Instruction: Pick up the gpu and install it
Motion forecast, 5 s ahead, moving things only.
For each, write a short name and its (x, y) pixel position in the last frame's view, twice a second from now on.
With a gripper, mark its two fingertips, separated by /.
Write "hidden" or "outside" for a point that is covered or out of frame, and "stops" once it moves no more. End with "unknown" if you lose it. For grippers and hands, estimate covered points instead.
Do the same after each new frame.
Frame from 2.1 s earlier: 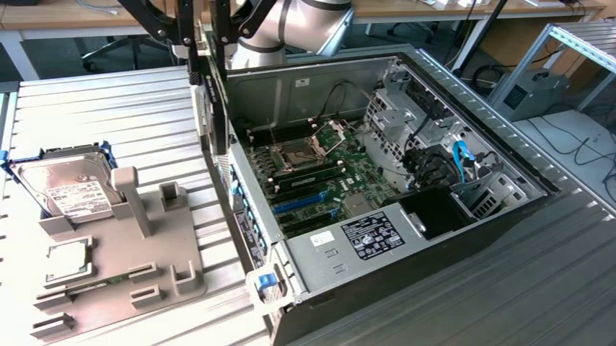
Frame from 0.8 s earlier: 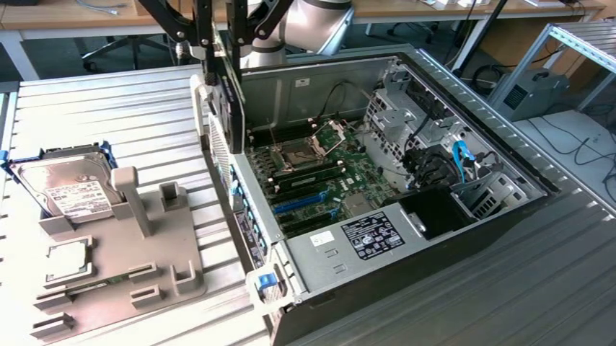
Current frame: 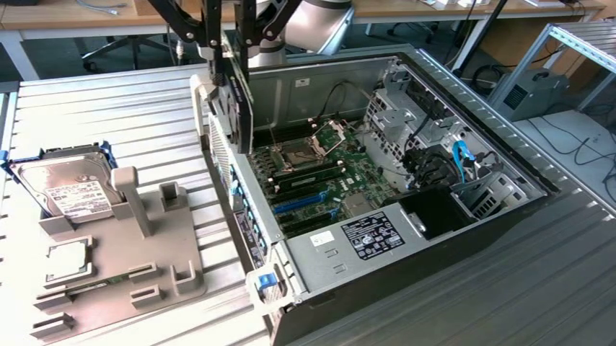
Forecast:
graphics card with black fan: (237, 98) (242, 99) (247, 99) (251, 100) (256, 102) (260, 103) (265, 104) (273, 105) (280, 105) (288, 106) (294, 106)
gripper: (239, 81)/(222, 82) (244, 81)/(228, 82) (249, 81)/(232, 83) (253, 82)/(236, 83) (258, 84)/(242, 86) (263, 86)/(247, 88) (269, 88)/(253, 90) (277, 89)/(261, 91) (284, 90)/(269, 91) (291, 90)/(277, 92) (298, 90)/(284, 92)

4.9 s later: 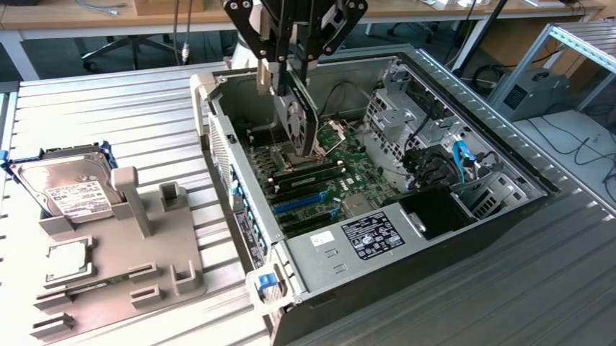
graphics card with black fan: (293, 106) (299, 106) (304, 107) (309, 108) (313, 108) (318, 108) (324, 107) (332, 105) (338, 105) (343, 105) (342, 103)
gripper: (297, 90)/(282, 92) (301, 91)/(287, 92) (307, 91)/(293, 93) (311, 91)/(298, 93) (315, 92)/(302, 93) (321, 92)/(308, 93) (326, 92)/(313, 93) (335, 91)/(322, 92) (342, 91)/(329, 92) stops

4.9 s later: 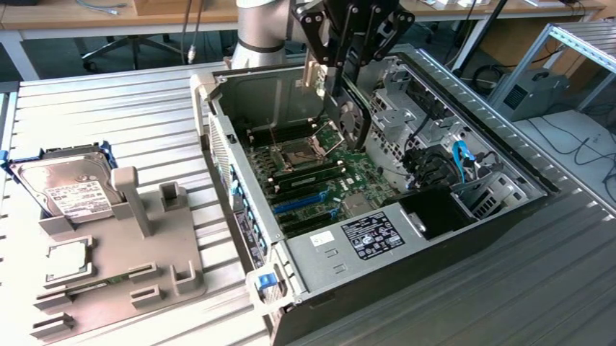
graphics card with black fan: (343, 104) (341, 99) (341, 96) (341, 92) (341, 90) (342, 88) (343, 88) (344, 88) (347, 90) (348, 92) (347, 96)
gripper: (345, 90)/(333, 91) (344, 86)/(332, 87) (343, 83)/(332, 84) (344, 80)/(333, 82) (344, 79)/(333, 80) (345, 77)/(334, 78) (346, 77)/(336, 78) (349, 77)/(338, 78) (351, 80)/(341, 81) (352, 83)/(342, 84) (352, 87)/(342, 88)

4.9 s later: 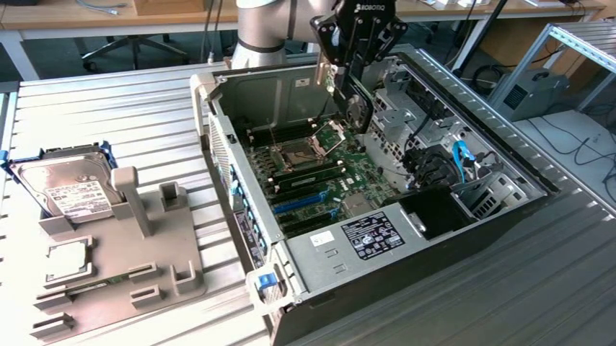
graphics card with black fan: (347, 95) (346, 98) (346, 100) (346, 103) (346, 104) (346, 106) (345, 108) (343, 115) stops
gripper: (352, 86)/(342, 87) (351, 89)/(341, 91) (351, 91)/(341, 92) (351, 93)/(341, 94) (350, 95)/(341, 96) (350, 96)/(340, 97) (350, 98)/(340, 99) (348, 105)/(339, 106) stops

